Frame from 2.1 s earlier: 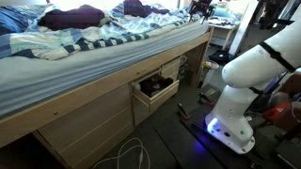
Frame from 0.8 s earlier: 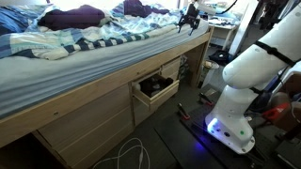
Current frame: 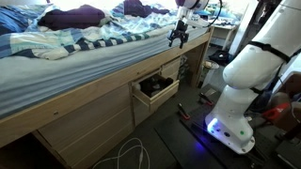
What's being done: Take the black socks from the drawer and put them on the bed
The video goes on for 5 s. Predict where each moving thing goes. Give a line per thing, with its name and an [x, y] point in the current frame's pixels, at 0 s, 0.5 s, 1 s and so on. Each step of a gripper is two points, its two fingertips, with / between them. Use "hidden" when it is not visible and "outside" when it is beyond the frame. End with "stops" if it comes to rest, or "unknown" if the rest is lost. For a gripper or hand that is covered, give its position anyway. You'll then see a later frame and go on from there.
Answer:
gripper: [180, 48]/[171, 47] [179, 63]/[169, 62] [180, 72]/[168, 70] [179, 73]/[167, 70] [176, 76]/[164, 75] [179, 81]/[168, 80] [174, 82]/[163, 81] [171, 82]/[160, 81] [168, 81]/[158, 81] [169, 83]/[160, 84] [167, 84]/[158, 84]

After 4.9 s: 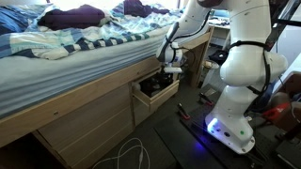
gripper: [168, 84]/[159, 84] [165, 84]/[156, 85] [165, 85]/[156, 86] [165, 88]/[156, 88] [165, 86]/[156, 87] [163, 89]/[154, 89] [163, 89]/[155, 90] [162, 89]/[158, 90] [161, 89]/[160, 89] [162, 87]/[161, 87] [163, 84]/[163, 84]

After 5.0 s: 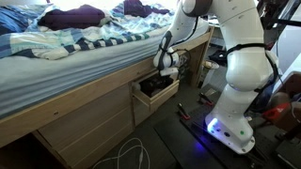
black rolled socks: [159, 84] [162, 81] [165, 76] [167, 70] [167, 61] [170, 47] [171, 33] [163, 20] [150, 19] [146, 23] [144, 25]
gripper: [163, 84]/[163, 84] [165, 81]/[165, 81] [168, 76]/[167, 76] [171, 70]/[170, 70] [171, 59]/[170, 59] [174, 46]/[173, 46] [175, 32]/[174, 32] [168, 20]/[167, 21] [154, 19]/[153, 20] [148, 30]/[147, 30] [153, 25]/[146, 27]

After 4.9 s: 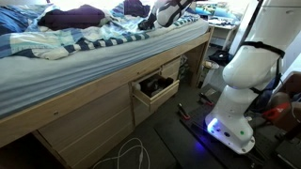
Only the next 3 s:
gripper: [151, 27]/[145, 29] [159, 19]/[149, 22] [166, 25]/[156, 28] [168, 40]/[157, 42] [169, 53]/[159, 54] stops

